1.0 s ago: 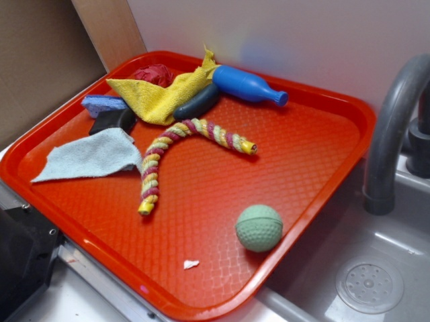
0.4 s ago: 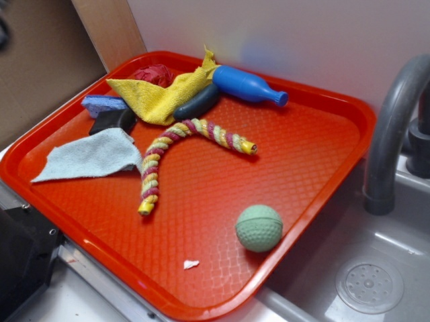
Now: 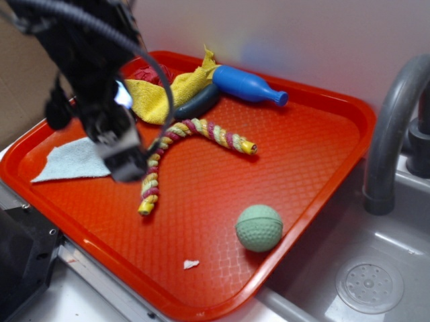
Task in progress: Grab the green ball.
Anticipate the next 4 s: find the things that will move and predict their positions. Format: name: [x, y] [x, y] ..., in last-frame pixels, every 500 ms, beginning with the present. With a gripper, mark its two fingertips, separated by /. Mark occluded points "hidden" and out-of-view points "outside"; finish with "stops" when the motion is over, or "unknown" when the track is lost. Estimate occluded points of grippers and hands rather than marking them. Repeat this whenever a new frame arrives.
green dimpled ball: [259, 228] [259, 228] [259, 228] [259, 228] [259, 228] [259, 229] [267, 225] [247, 210] [109, 152]
black robot gripper: [125, 99]/[132, 172] [194, 162]/[174, 229] [213, 190]/[194, 260] [202, 188]/[192, 264] [200, 191]/[191, 268] [234, 201]/[221, 275] [267, 204]/[254, 266] [262, 194]/[250, 244] [126, 140]/[113, 182]

